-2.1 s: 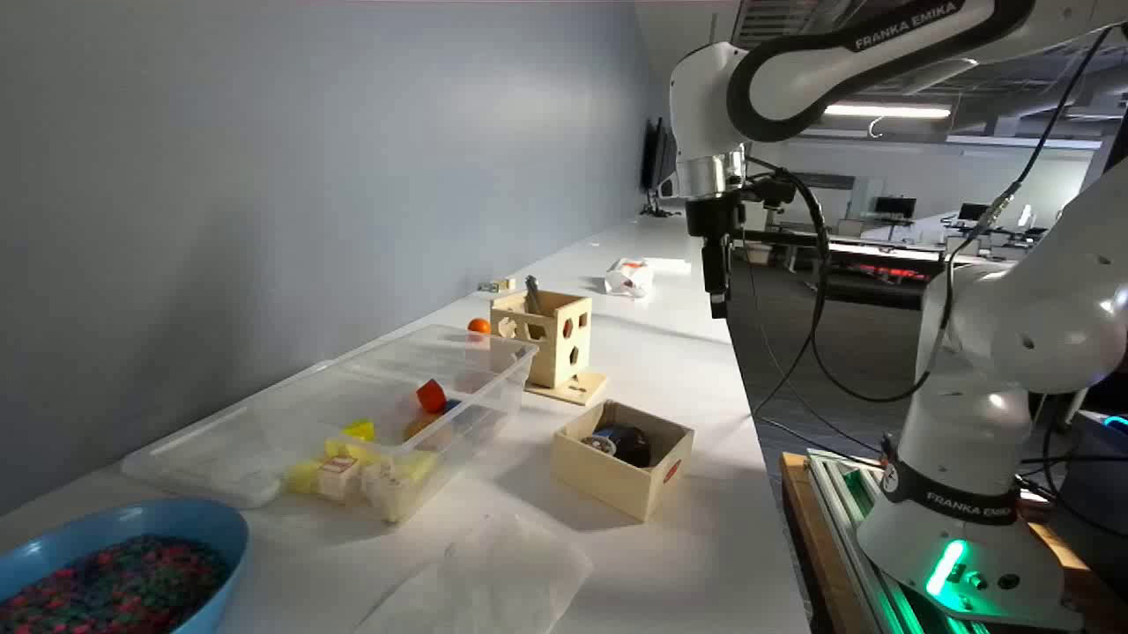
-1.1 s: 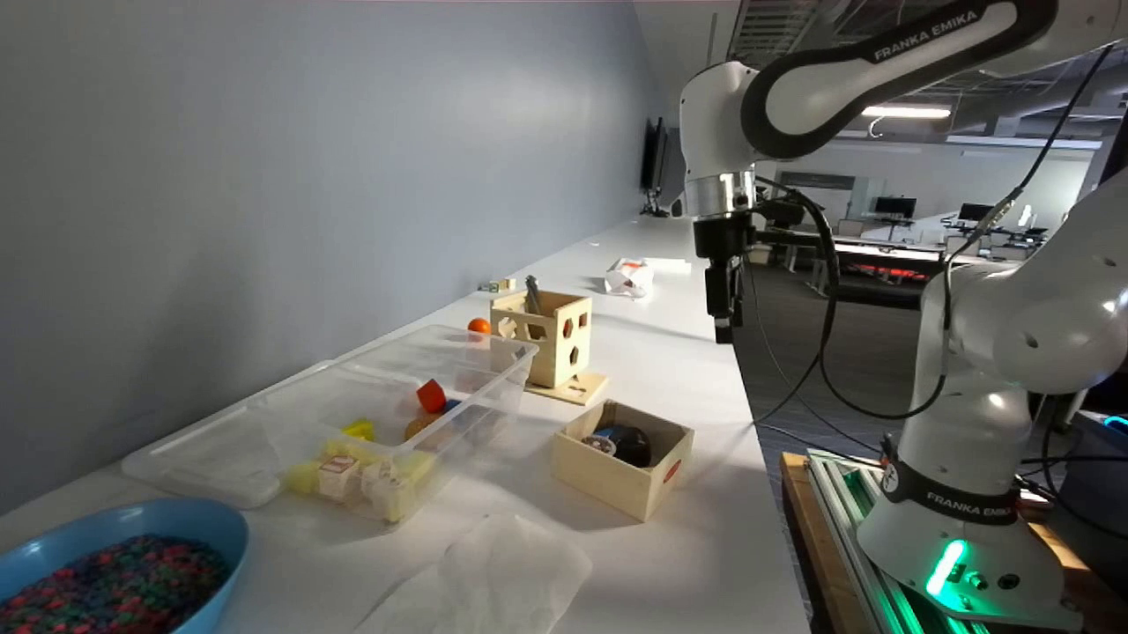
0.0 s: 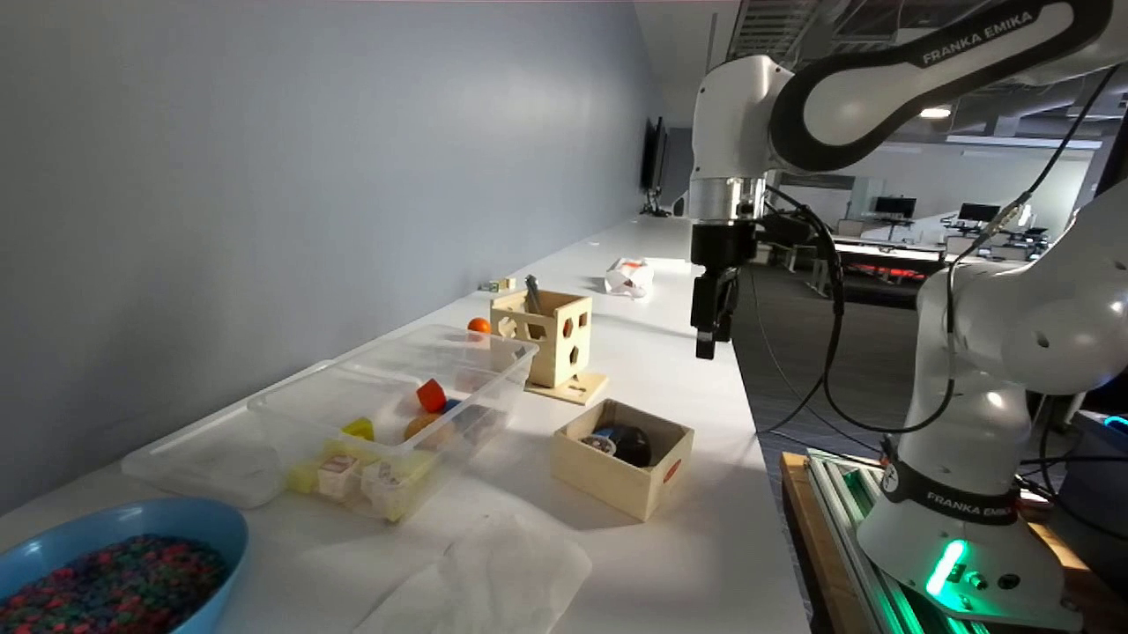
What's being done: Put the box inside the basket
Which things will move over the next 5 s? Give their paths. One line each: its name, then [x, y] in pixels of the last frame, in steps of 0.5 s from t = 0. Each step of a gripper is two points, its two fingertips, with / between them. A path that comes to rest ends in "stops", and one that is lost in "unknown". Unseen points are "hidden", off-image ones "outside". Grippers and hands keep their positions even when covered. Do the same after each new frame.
small open wooden box: [622, 458] [622, 458] [622, 458] [623, 457] [625, 453] [634, 448] [646, 442] [652, 439] [625, 436] [535, 407] [408, 358]
gripper: [720, 340]/[704, 357] [673, 352]/[645, 369] [647, 389]/[609, 413] [646, 393]/[605, 415] [650, 415]/[619, 431] [638, 428]/[630, 432] [652, 415]/[648, 417] [642, 408]/[638, 410] [638, 411]/[635, 414] [550, 386]/[545, 387] [441, 329]/[433, 329]

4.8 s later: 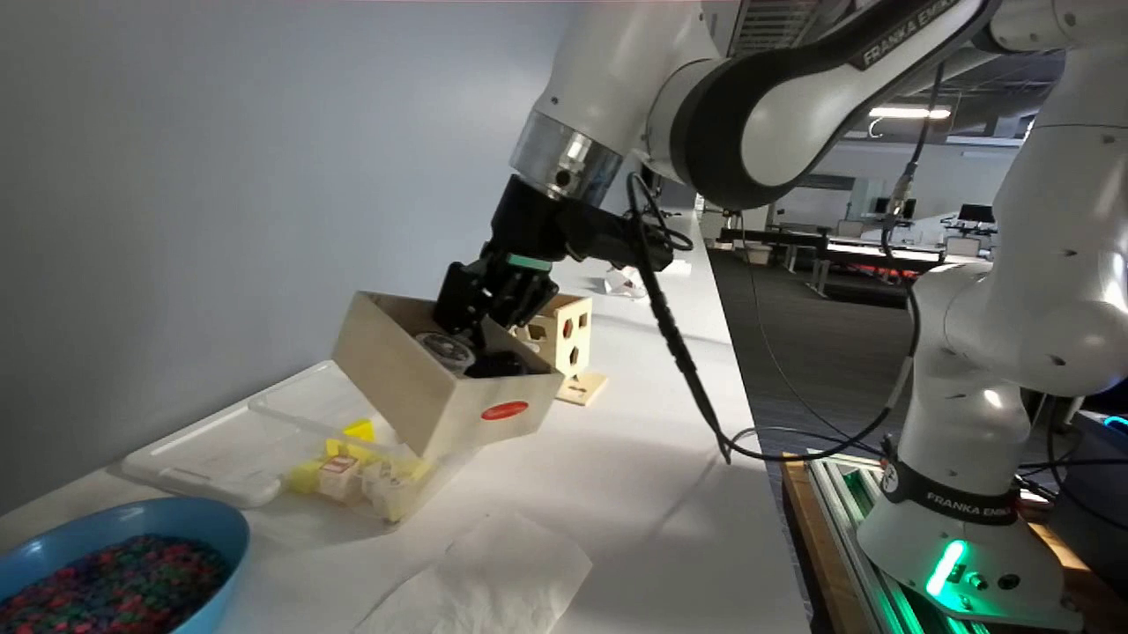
small open wooden box: [441, 370] [359, 341] [323, 347] [347, 331] [370, 306] [388, 292] [421, 282] [443, 278] [454, 279] [470, 278] [475, 284]
gripper: [478, 354]/[471, 355] [402, 300]/[394, 300] [372, 332]/[364, 332] [400, 312]/[394, 312] [423, 289]/[416, 290] [427, 270]/[421, 270] [447, 256]/[442, 257] [467, 251]/[462, 253] [466, 247]/[462, 249] [482, 245]/[478, 248] [482, 248]/[479, 251]

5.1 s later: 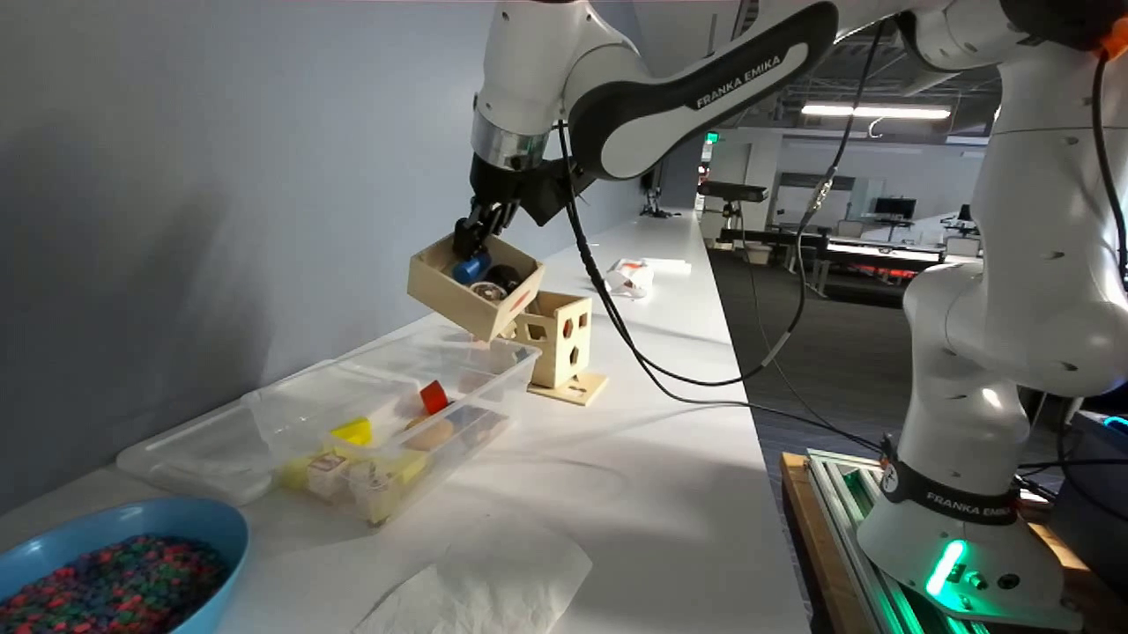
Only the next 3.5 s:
small open wooden box: [476, 285] [475, 319] [435, 321] [416, 350] [415, 385] [412, 417] [408, 416] [407, 407]
gripper: [482, 250]/[479, 252] [475, 287]/[473, 291] [445, 296]/[441, 299] [428, 330]/[424, 332] [437, 356]/[433, 358] [432, 391]/[428, 395] [434, 383]/[419, 391] [439, 273]/[395, 280]

